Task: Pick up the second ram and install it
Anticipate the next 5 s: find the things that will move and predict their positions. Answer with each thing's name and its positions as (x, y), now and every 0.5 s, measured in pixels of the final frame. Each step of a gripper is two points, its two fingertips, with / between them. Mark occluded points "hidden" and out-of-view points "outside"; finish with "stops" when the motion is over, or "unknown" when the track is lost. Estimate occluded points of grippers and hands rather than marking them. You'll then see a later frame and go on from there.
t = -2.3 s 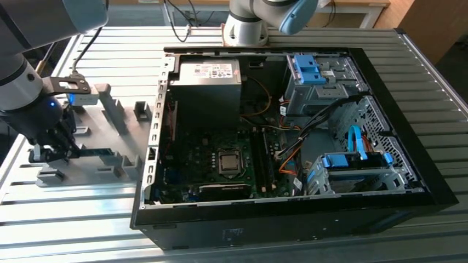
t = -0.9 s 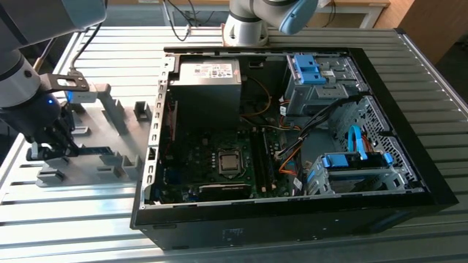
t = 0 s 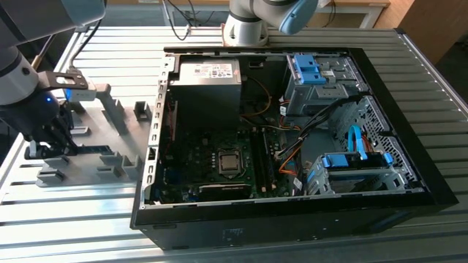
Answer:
RAM stick: (77, 150) (76, 150) (75, 149) (75, 148) (74, 147) (74, 147) (73, 146) (72, 145) (71, 144) stops
gripper: (73, 151)/(73, 153) (73, 151)/(72, 153) (72, 150)/(72, 152) (72, 150)/(71, 152) (71, 149)/(71, 151) (71, 149)/(70, 150) (70, 148)/(69, 149) (69, 147)/(68, 149) (68, 146)/(67, 148) stops

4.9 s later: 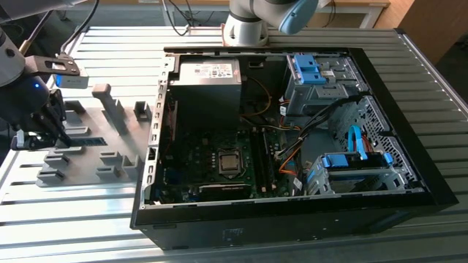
RAM stick: (69, 142) (68, 141) (67, 139) (66, 138) (65, 137) (64, 136) (63, 135) (62, 134) (61, 133) stops
gripper: (66, 144)/(66, 146) (65, 143)/(64, 145) (64, 142)/(63, 144) (63, 140)/(62, 142) (62, 139)/(61, 141) (60, 138)/(60, 140) (59, 137)/(59, 139) (59, 136)/(58, 138) (58, 135)/(57, 137) stops

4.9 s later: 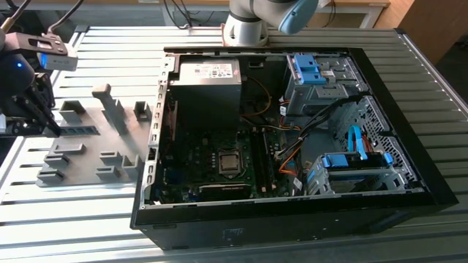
RAM stick: (59, 131) (58, 130) (57, 129) (56, 128) (55, 127) (54, 126) (53, 125) (52, 124) (51, 122) (49, 121) (48, 120)
gripper: (56, 134)/(55, 135) (55, 133)/(54, 135) (54, 131)/(53, 133) (53, 130)/(52, 132) (52, 129)/(51, 131) (51, 129)/(50, 130) (50, 127)/(49, 129) (49, 126)/(48, 128) (48, 125)/(47, 127) stops

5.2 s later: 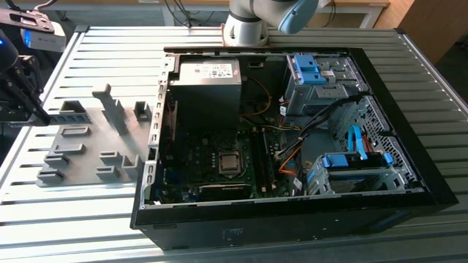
RAM stick: (48, 119) (46, 118) (46, 116) (44, 115) (43, 114) (42, 113) (41, 112) (39, 110) (38, 109) (36, 108) (34, 106)
gripper: (45, 122)/(44, 124) (44, 121)/(43, 123) (43, 120)/(42, 122) (41, 118)/(40, 120) (40, 117)/(39, 119) (39, 116)/(38, 118) (38, 114)/(37, 116) (37, 113)/(36, 115) (36, 112)/(34, 114) (34, 111)/(33, 113) (32, 109)/(31, 111)

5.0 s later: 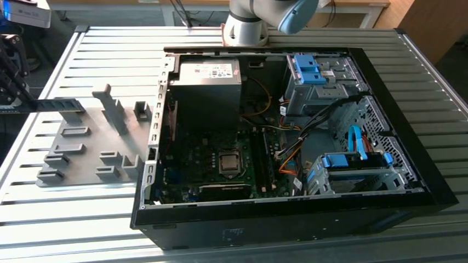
RAM stick: (34, 106) (32, 104) (29, 101) (27, 99) (24, 97) (23, 95) (21, 93) (19, 90) (17, 89) (16, 87) (15, 86)
gripper: (32, 109)/(31, 111) (30, 107)/(29, 109) (29, 105)/(27, 107) (26, 103)/(25, 105) (24, 101)/(23, 103) (22, 99)/(21, 101) (21, 97)/(19, 99) (19, 95)/(18, 97) (17, 93)/(16, 95) (15, 91)/(13, 93) (13, 89)/(11, 91)

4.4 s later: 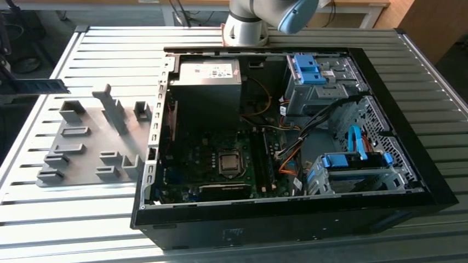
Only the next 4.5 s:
RAM stick: (16, 87) (15, 86) (14, 85) (13, 84) (15, 84) (18, 84) (23, 84) (27, 84) (32, 84) (37, 84)
gripper: (15, 91)/(14, 93) (13, 89)/(12, 91) (13, 89)/(11, 91) (13, 89)/(11, 91) (14, 89)/(13, 91) (18, 89)/(16, 91) (23, 89)/(22, 91) (27, 88)/(26, 91) (32, 88)/(31, 91) (37, 88)/(36, 90)

